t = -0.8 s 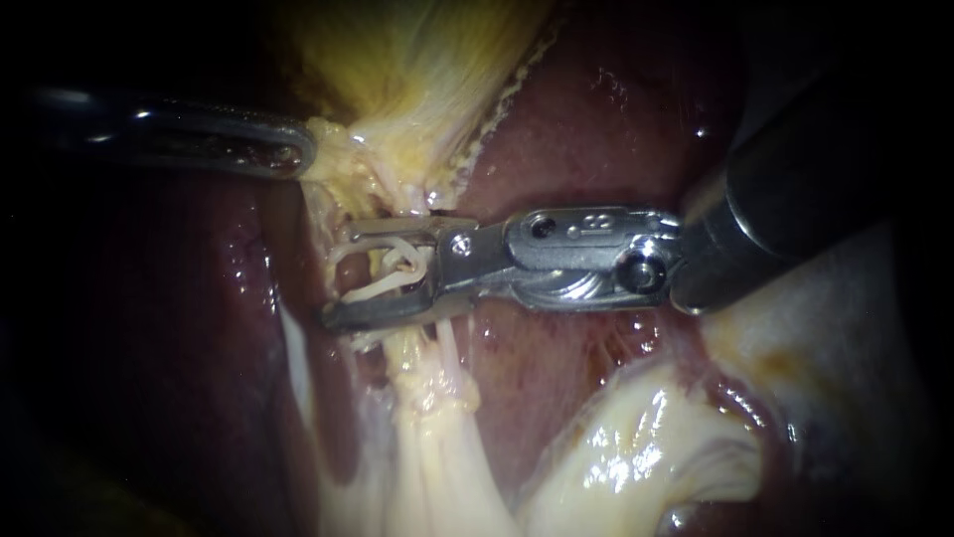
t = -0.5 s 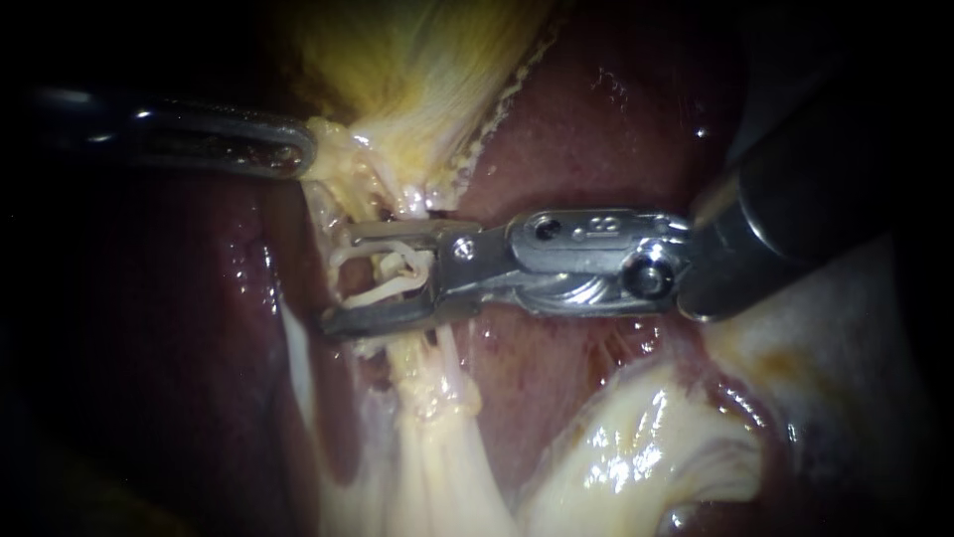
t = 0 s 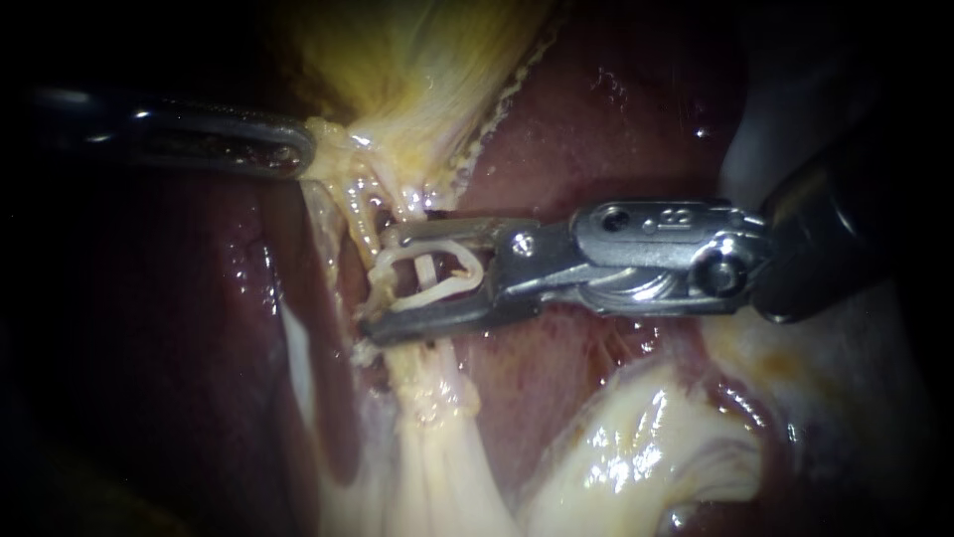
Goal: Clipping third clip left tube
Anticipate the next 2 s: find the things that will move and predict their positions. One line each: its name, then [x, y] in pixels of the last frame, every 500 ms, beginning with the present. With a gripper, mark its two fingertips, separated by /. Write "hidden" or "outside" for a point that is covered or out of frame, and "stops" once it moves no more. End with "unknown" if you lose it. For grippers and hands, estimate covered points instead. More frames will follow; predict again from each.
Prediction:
white surgical clip: [429, 273] [409, 250] [368, 251] [344, 239] [347, 219]
right gripper: [388, 233]/[362, 333] [376, 217]/[345, 299] [340, 218]/[310, 295] [301, 215]/[279, 279] [294, 210]/[285, 240]

